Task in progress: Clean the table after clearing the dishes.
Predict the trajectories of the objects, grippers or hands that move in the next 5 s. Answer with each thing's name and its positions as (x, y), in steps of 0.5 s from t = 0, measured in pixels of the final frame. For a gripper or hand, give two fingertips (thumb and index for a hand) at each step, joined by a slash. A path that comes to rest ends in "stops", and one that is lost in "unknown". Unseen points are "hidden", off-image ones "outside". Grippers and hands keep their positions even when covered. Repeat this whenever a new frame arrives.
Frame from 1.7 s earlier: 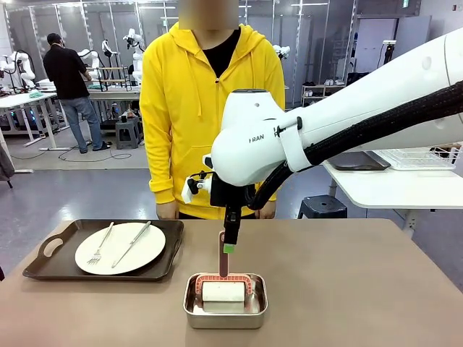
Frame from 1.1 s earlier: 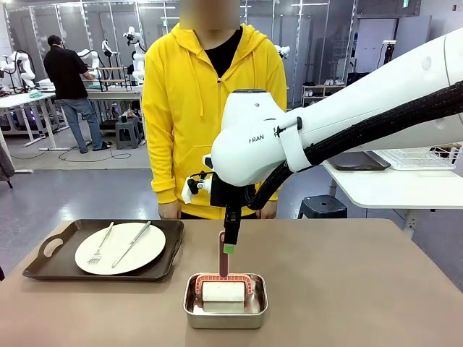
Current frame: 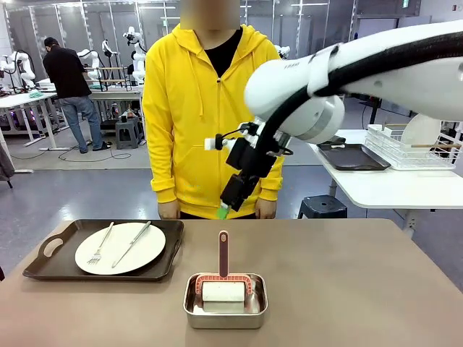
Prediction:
dark brown tray: (106, 250) (106, 250) (106, 250) (106, 250) (106, 250) (106, 250) (106, 250) (128, 239) (221, 209) (291, 178) (351, 147)
white plate: (120, 248) (120, 248) (120, 248) (120, 248) (120, 248) (120, 248) (120, 248) (140, 238) (227, 205) (291, 174) (347, 145)
silver fork: (101, 244) (101, 244) (101, 244) (101, 244) (101, 244) (101, 244) (101, 244) (121, 234) (207, 206) (280, 177) (345, 149)
silver knife: (132, 244) (132, 244) (132, 244) (132, 244) (132, 244) (132, 244) (132, 244) (150, 234) (231, 203) (291, 173) (342, 144)
hand on the left: (179, 217)/(175, 222) (179, 217)/(175, 222) (179, 217)/(175, 222) (179, 217)/(175, 222) (177, 216)/(174, 222) (137, 212)/(128, 218) (92, 219)/(78, 224) (98, 217)/(84, 221) (172, 198)/(164, 204) (259, 180)/(251, 186) (346, 161)/(339, 168)
hand on the right: (257, 215)/(261, 221) (257, 215)/(261, 221) (257, 215)/(261, 221) (257, 215)/(261, 221) (256, 215)/(260, 221) (228, 211)/(231, 217) (191, 219)/(196, 226) (193, 219)/(200, 224) (255, 189)/(263, 193) (290, 162)/(296, 164) (315, 137)/(320, 137)
robot's right gripper: (234, 210)/(220, 216) (270, 206)/(260, 188) (338, 209)/(346, 181) (426, 207)/(435, 180) outside outside stops

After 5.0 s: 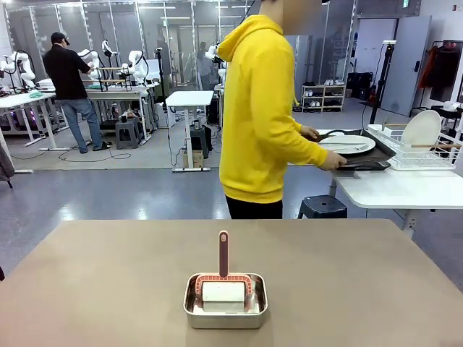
silver fork: (345, 149) (345, 151) (345, 154) (344, 155) (344, 155) (344, 155) (344, 155) (348, 151) (349, 125) (346, 116) (345, 115)
dark grey cloth: (328, 140) (328, 140) (328, 140) (328, 140) (328, 140) (328, 140) hidden (326, 120) (343, 118) (348, 118) (349, 113)
hand on the left: (346, 161)/(339, 168) (347, 162)/(340, 169) (348, 163)/(341, 169) (342, 167)/(336, 173) (318, 182)/(313, 186) (338, 159)/(333, 162) (349, 151)/(344, 155) (354, 148)/(349, 153) (353, 123)/(350, 129) (347, 115)/(345, 121) (342, 116)/(340, 121)
hand on the right: (315, 137)/(320, 137) outside outside outside (320, 135)/(325, 135) outside outside outside outside (341, 111)/(348, 112) (342, 107)/(349, 106)
robot's left gripper: outside (102, 158)/(87, 177) (176, 176)/(154, 185) (216, 205)/(193, 205) (224, 216)/(202, 214) (222, 216)/(201, 213) (219, 224)/(209, 211) (216, 229)/(218, 212) (224, 235)/(226, 219) (227, 246)/(229, 231) (228, 254)/(229, 239)

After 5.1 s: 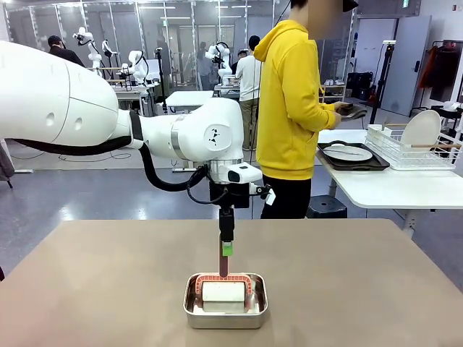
pink lint roller: (224, 275) (224, 275) (224, 275) (224, 275) (224, 275) (218, 241) (214, 233) (213, 222) (197, 218) (187, 228) (181, 237)
silver fork: (345, 115) (345, 116) (345, 116) (356, 117) (375, 117) (377, 129) (378, 132) stops
silver knife: (343, 152) (343, 152) (343, 152) (343, 152) (343, 152) (343, 152) (343, 152) (343, 148) (344, 132) (343, 122) (342, 119)
dark grey cloth: (349, 112) (347, 114) (345, 116) (337, 118) (326, 119) (323, 121) (329, 127) (332, 129) (340, 123) (345, 118) (348, 117)
hand on the left: (341, 116)/(339, 121) (342, 116)/(340, 122) (343, 117)/(340, 123) (356, 113)/(354, 119) (379, 106)/(377, 111) (378, 118)/(377, 123) (339, 150)/(333, 153) (346, 144)/(341, 149) (347, 129)/(344, 135) (344, 121)/(342, 127) (341, 119)/(339, 126)
robot's left gripper: (228, 255)/(229, 240) (229, 258)/(230, 245) (228, 258)/(228, 251) (226, 258)/(226, 255) (226, 256)/(226, 254) (219, 218)/(217, 214) (215, 211)/(213, 208) (213, 206)/(210, 203) (188, 195)/(183, 194) (178, 213)/(172, 215) (174, 222)/(168, 225)

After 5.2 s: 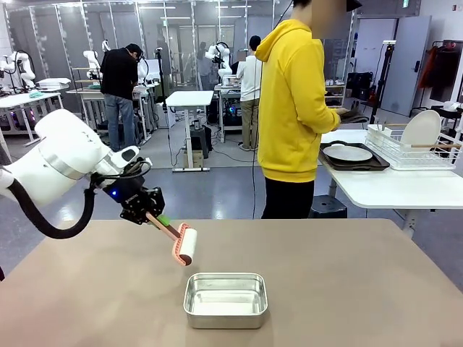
pink lint roller: (176, 239) (173, 245) (166, 255) (160, 261) (144, 261) (126, 261) (101, 260) (71, 260) (48, 261) (33, 253) (25, 239)
silver knife: (342, 117) (347, 112) (342, 117) (342, 111) (341, 112) (347, 112) (379, 106) (383, 123) (383, 130) stops
dark grey cloth: (350, 116) (342, 111) (343, 116) (343, 107) (342, 108) (338, 111) (326, 122) (320, 127) (323, 126) (327, 127) (327, 127)
hand on the left: (340, 119)/(338, 125) (345, 115)/(343, 121) (341, 119)/(338, 126) (339, 117)/(336, 123) (339, 115)/(336, 122) (347, 112)/(344, 119) (385, 98)/(382, 105) (391, 106)/(386, 114) (395, 93)/(395, 103) (352, 154)/(345, 160) (353, 150)/(347, 156)
hand on the right: (341, 111)/(349, 111) outside outside (333, 106)/(339, 103) (333, 106)/(340, 105) (333, 107)/(341, 106) outside outside outside outside outside
robot's left gripper: (167, 224)/(162, 226) (162, 232)/(157, 236) (154, 242)/(150, 247) (149, 249)/(145, 253) (136, 248)/(132, 252) (112, 248)/(108, 252) (87, 248)/(84, 252) (55, 248)/(52, 252) (32, 247)/(28, 250) (17, 237)/(13, 240) (13, 221)/(8, 223)

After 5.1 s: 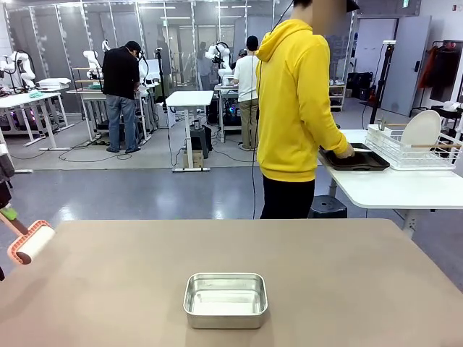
pink lint roller: (24, 236) (29, 229) (25, 232) (29, 228) (55, 216) (121, 213) (127, 221) (141, 228) (174, 241) (208, 254) (219, 259)
white plate: (347, 149) (340, 142) (343, 134) (350, 131) (347, 127) (359, 130) (353, 128) (349, 129) (350, 128) (368, 120) (414, 97)
dark grey cloth: (327, 127) (337, 117) (347, 126) (352, 126) (358, 120) (349, 125) (350, 121) (353, 122) (347, 129) (332, 137) (326, 131)
hand on the left: (353, 149)/(347, 155) (351, 139)/(348, 145) (349, 130)/(347, 137) (352, 126)/(350, 133) (351, 123)/(349, 129) (360, 127)/(357, 133) (355, 125)/(352, 131) (352, 125)/(349, 131) (355, 125)/(352, 131) (374, 115)/(372, 123) (420, 90)/(419, 99)
hand on the right: outside outside outside outside (346, 119)/(357, 118) (338, 119)/(345, 121) outside (349, 119)/(359, 117) outside outside outside
robot's left gripper: (13, 217)/(7, 219) (19, 210)/(13, 211) (15, 213)/(9, 215) (16, 213)/(10, 214) (55, 188)/(51, 187) (117, 194)/(118, 190) (121, 203)/(126, 198) (126, 209)/(131, 204) (178, 231)/(182, 225) (211, 237)/(213, 231) (223, 247)/(224, 241)

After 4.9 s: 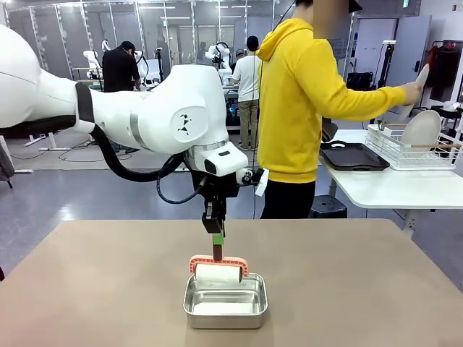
pink lint roller: (218, 257) (223, 267) (224, 273) stops
white plate: (415, 90) (411, 122) (411, 131) stops
dark grey cloth: (326, 131) hidden hidden hidden (331, 132) (331, 139) stops
hand on the left: (420, 85)/(419, 95) (422, 107)/(422, 116) (419, 117)/(416, 126) (401, 129)/(396, 137) (339, 158)/(333, 165) (302, 180)/(293, 182) (311, 177)/(302, 178) (302, 178)/(293, 179) (269, 181)/(261, 184) (225, 186)/(220, 191) (188, 190)/(184, 194)
hand on the right: outside outside outside outside (326, 131)/(333, 130) (327, 140)/(337, 139) outside outside outside (277, 176)/(279, 181) (263, 185)/(265, 190)
robot's left gripper: (221, 243)/(223, 238) (226, 253)/(228, 248) (227, 262)/(228, 257) (227, 261)/(228, 257) (227, 261)/(228, 256) (227, 261)/(228, 257) (224, 256)/(229, 236) (215, 235)/(220, 216) (188, 225)/(188, 209) (131, 225)/(133, 217) (111, 231)/(117, 225)

